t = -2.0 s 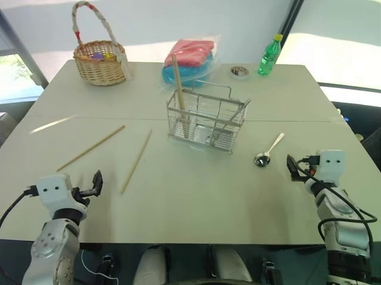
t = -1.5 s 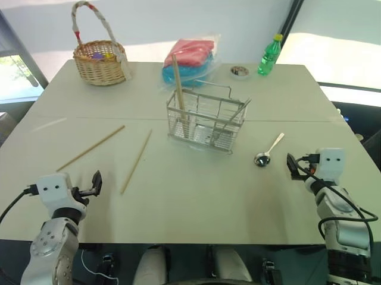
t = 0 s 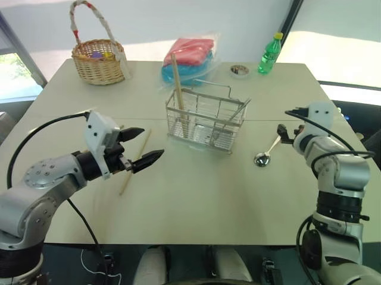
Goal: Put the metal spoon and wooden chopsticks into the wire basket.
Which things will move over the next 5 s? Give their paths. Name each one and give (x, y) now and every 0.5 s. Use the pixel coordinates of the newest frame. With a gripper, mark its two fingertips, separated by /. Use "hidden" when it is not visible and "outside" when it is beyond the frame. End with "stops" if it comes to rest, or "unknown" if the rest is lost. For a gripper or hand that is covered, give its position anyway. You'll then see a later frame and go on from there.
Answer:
metal spoon: (268, 151) (268, 151) (268, 151) (266, 149) (290, 67) (243, 50) (222, 76) (224, 99) (227, 121) stops
wooden chopstick: (89, 148) (89, 148) (89, 148) (89, 148) (82, 152) (82, 151) (82, 151) (82, 151) (82, 151) (82, 151) (85, 149)
left gripper: (145, 129)/(165, 150) (155, 134)/(171, 158) (160, 136)/(173, 163) (161, 137)/(174, 163) (160, 125)/(175, 151) (154, 109)/(171, 134) (148, 105)/(166, 129) (145, 102)/(164, 126) (143, 99)/(162, 122) (85, 102)/(111, 117) (66, 124)/(90, 136)
right gripper: (280, 125)/(308, 128) (267, 132)/(292, 133) (261, 148)/(280, 144) (263, 150)/(270, 149) (287, 79)/(290, 78) (241, 61)/(245, 59) (221, 81)/(227, 78) (227, 66)/(242, 61) (233, 50)/(258, 43) (227, 139)/(234, 110) (219, 166)/(225, 134)

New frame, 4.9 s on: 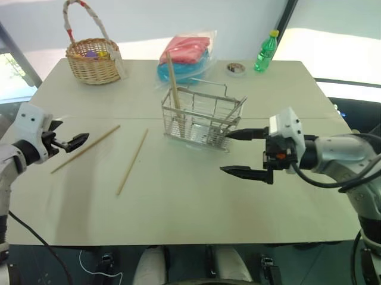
wooden chopstick: (86, 149) (85, 150) (85, 148) (87, 149) (92, 115) (119, 26) (165, 31) (179, 63) (189, 89) stops
left gripper: (63, 122)/(89, 134) (76, 135)/(94, 147) (75, 144)/(92, 158) (84, 148)/(90, 153) (92, 115)/(94, 116) (119, 22)/(123, 24) (165, 16)/(170, 19) (172, 35)/(188, 41) (177, 47)/(200, 55) (125, 34)/(151, 38) (113, 79)/(142, 83)
right gripper: (220, 168)/(225, 135) (217, 157)/(226, 128) (221, 155)/(232, 128) (221, 156)/(232, 129) (221, 156)/(232, 129) (224, 152)/(237, 125) (233, 136)/(250, 110) (232, 134)/(250, 108) (231, 133)/(250, 107) (228, 133)/(245, 108) (225, 136)/(242, 111)

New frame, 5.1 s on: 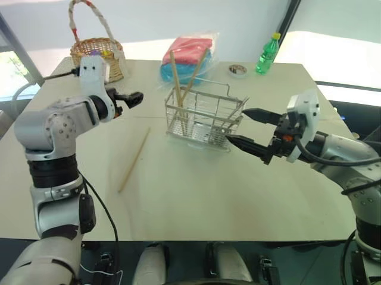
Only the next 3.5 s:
wooden chopstick: (135, 160) (135, 160) (135, 160) (133, 156) (131, 107) (149, 26) (185, 54) (190, 90)
left gripper: (113, 90)/(143, 95) (123, 138)/(149, 141) (133, 139)/(158, 141) (139, 136)/(143, 138) (133, 87)/(137, 87) (148, 1)/(152, 1) (190, 9)/(197, 12) (188, 34)/(208, 41)
right gripper: (225, 136)/(242, 111) (224, 136)/(241, 112) (221, 159)/(234, 131) (222, 160)/(235, 133) (226, 150)/(240, 123) (235, 130)/(253, 105) (240, 123)/(261, 100) (240, 120)/(262, 97)

